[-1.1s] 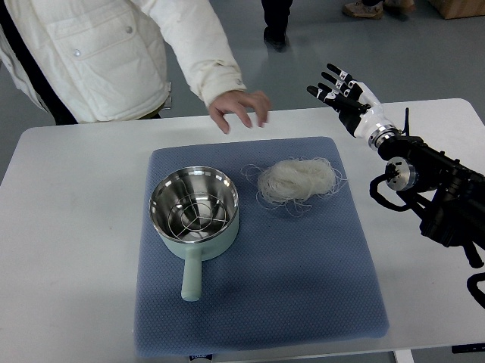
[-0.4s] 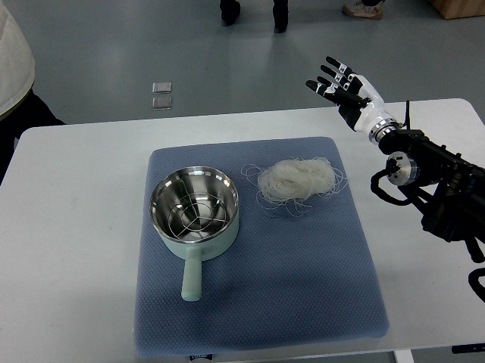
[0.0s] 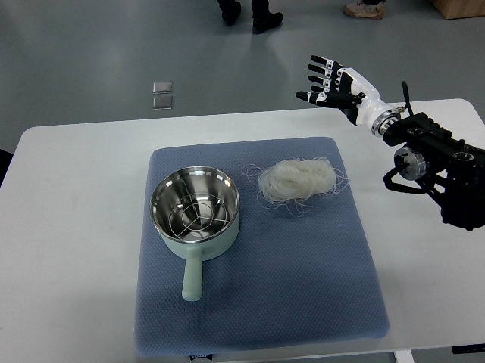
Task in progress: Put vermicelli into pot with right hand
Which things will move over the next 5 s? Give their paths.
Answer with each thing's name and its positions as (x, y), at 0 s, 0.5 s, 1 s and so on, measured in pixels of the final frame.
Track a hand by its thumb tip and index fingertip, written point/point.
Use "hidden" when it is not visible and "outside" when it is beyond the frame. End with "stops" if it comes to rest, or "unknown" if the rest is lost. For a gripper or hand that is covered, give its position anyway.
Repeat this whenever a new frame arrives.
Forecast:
white vermicelli bundle: (296, 181) (296, 181) (296, 181) (296, 182) (297, 182) (292, 170) (241, 130) (208, 160) (185, 197) (184, 199) (186, 201)
black and white robot hand: (297, 95)/(311, 57) (288, 115)/(282, 67) (293, 156)/(268, 113) (307, 186)/(272, 151) (309, 200)/(270, 172) (298, 179)/(271, 157) (243, 136)/(216, 111) (209, 164)/(179, 143) (189, 202)/(149, 182) (197, 194)/(143, 154) (210, 121)/(190, 63)

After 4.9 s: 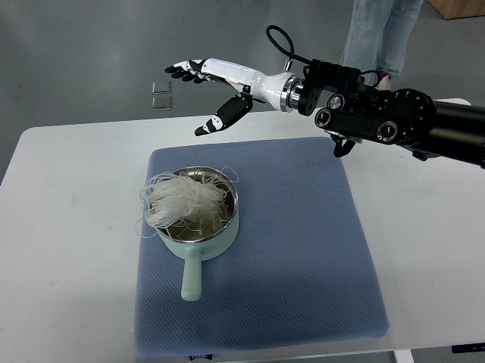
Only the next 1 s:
black and white robot hand: (196, 133)/(166, 70) (264, 75)/(284, 32) (283, 82)/(306, 51)

